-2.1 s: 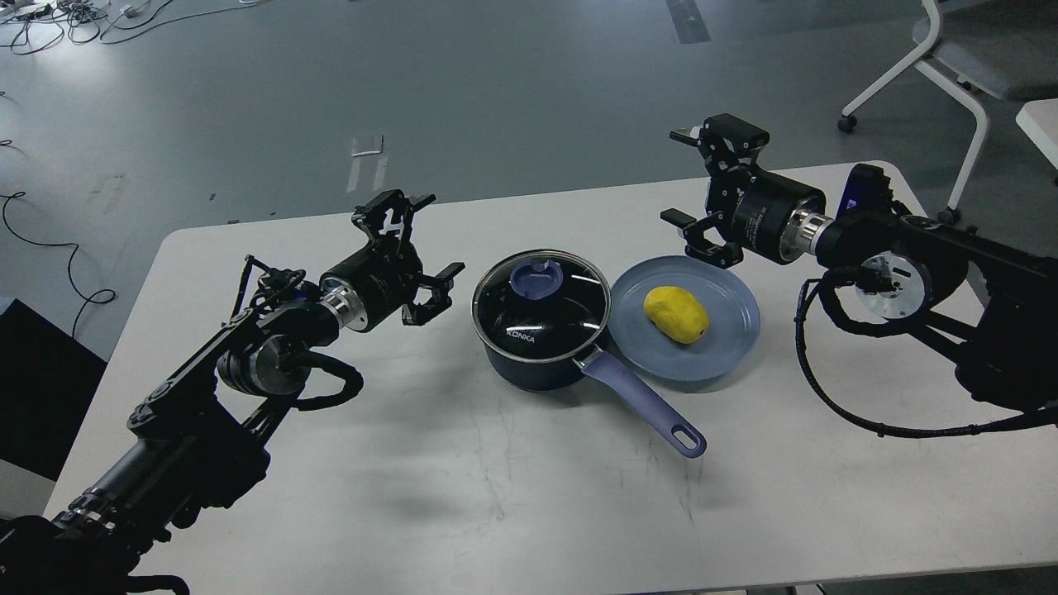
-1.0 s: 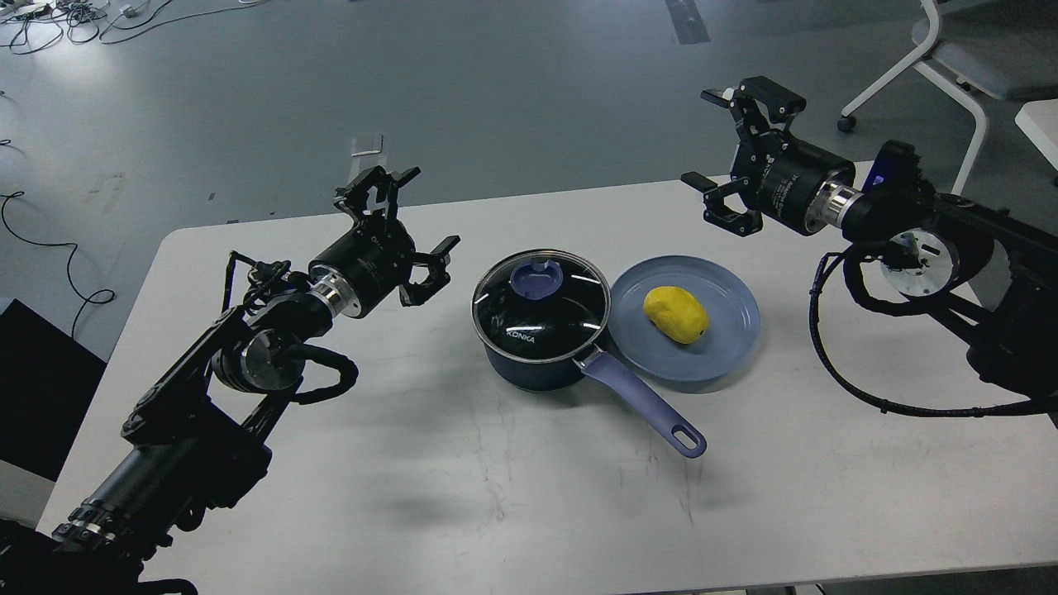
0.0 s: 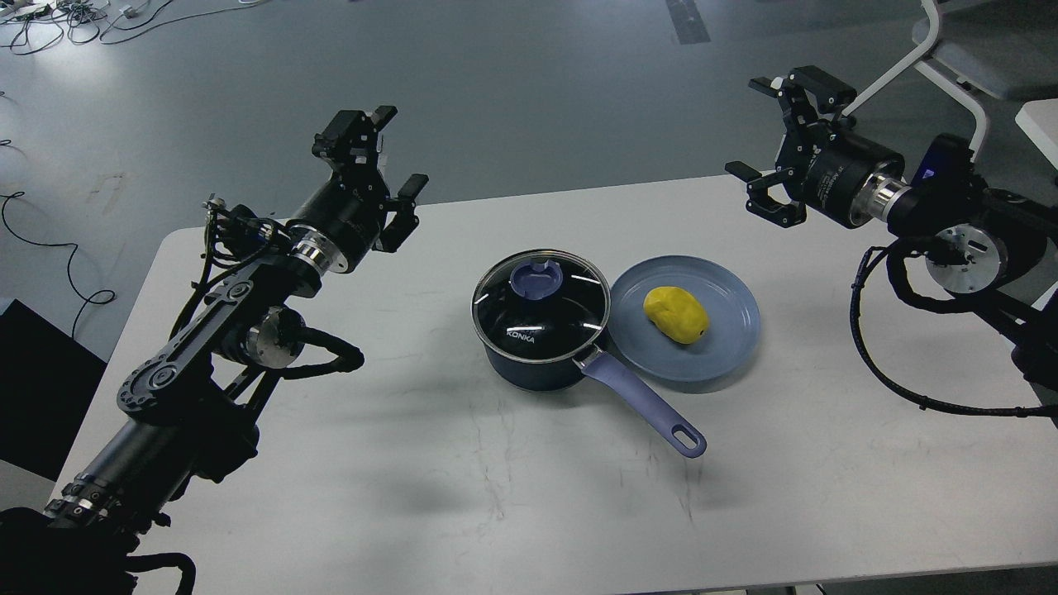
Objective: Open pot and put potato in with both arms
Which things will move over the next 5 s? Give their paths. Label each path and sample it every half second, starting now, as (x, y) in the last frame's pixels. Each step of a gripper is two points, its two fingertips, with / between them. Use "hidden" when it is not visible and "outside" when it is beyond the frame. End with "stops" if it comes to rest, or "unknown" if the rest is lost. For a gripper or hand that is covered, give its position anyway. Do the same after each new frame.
glass lid with blue knob: (541, 306) (541, 306) (541, 306) (541, 306) (541, 306) (541, 306) (541, 306) (541, 306) (497, 301) (413, 292) (350, 316)
robot's left gripper: (391, 104)/(424, 167) (571, 187)/(524, 158) (578, 293)/(539, 236) (584, 314)/(546, 259) (581, 308)/(542, 258) (573, 317)/(537, 274) (573, 305)/(542, 269) (571, 293)/(550, 269) (571, 278)/(556, 261) (517, 200)/(500, 183) (370, 298)/(352, 284)
robot's right gripper: (749, 83)/(725, 160) (758, 90)/(733, 167) (762, 97)/(737, 173) (764, 106)/(740, 181) (775, 109)/(750, 184) (776, 116)/(752, 190) (777, 121)/(753, 195) (783, 125)/(760, 198) stops

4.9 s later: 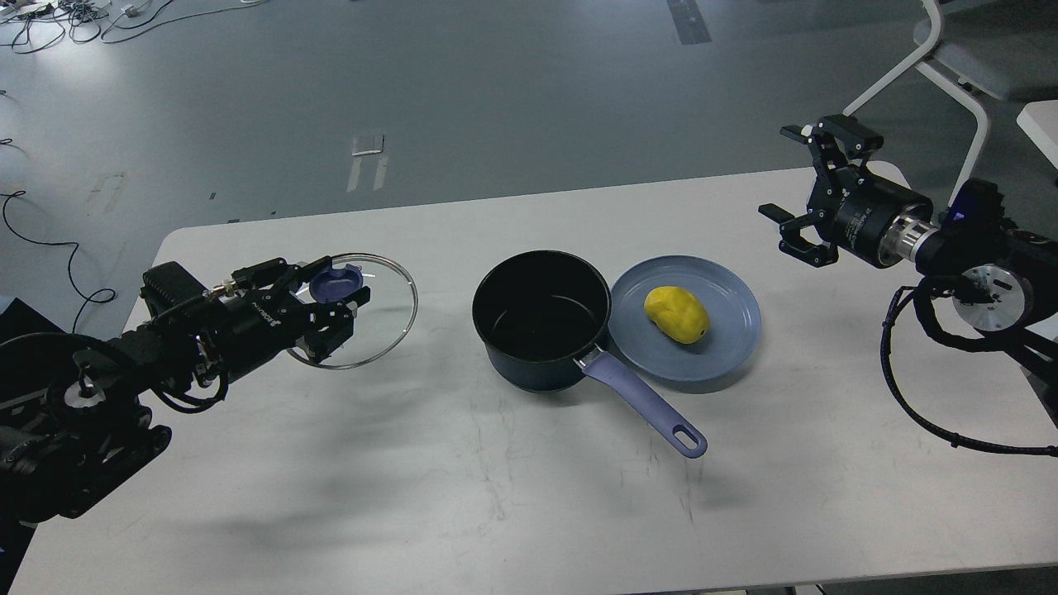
glass lid with blue knob: (347, 311) (372, 354) (374, 364) (379, 372) stops
yellow potato: (676, 314) (676, 314) (676, 314) (676, 314) (676, 314) (676, 314) (676, 314) (660, 320) (663, 316) (661, 253) (561, 264)
robot's left gripper: (371, 290)/(353, 275) (392, 333)/(373, 319) (396, 346)/(366, 328) (399, 359)/(353, 332) (399, 336)/(351, 315) (291, 29)/(286, 84) (427, 68)/(436, 139) (428, 117)/(436, 182) (413, 109)/(425, 174) stops
robot's right gripper: (782, 130)/(759, 202) (791, 128)/(768, 201) (792, 129)/(770, 202) (792, 129)/(770, 202) (795, 126)/(772, 199) (703, 173)/(730, 206) (673, 291)/(715, 276) (644, 327)/(677, 307) (651, 331)/(674, 314) (649, 265)/(669, 246) (550, 287)/(572, 259)

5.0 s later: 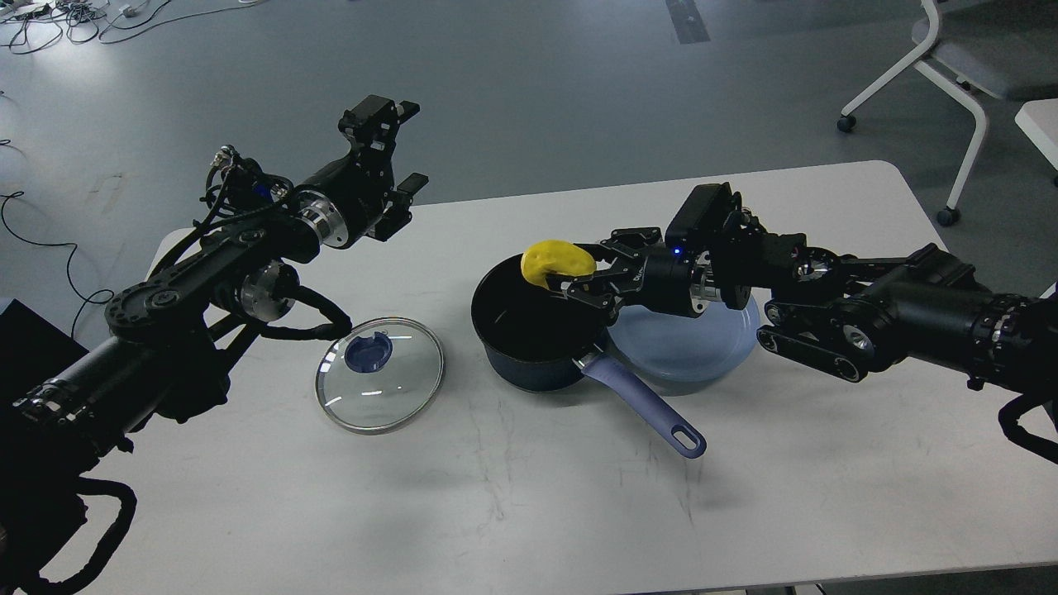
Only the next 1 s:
yellow potato: (559, 264) (572, 319) (523, 311)
robot's left gripper: (414, 103)/(425, 169) (411, 104)/(423, 170) (389, 159)/(419, 221)
robot's right gripper: (548, 289)/(572, 260) (518, 281)/(556, 238) (627, 70)/(637, 135)

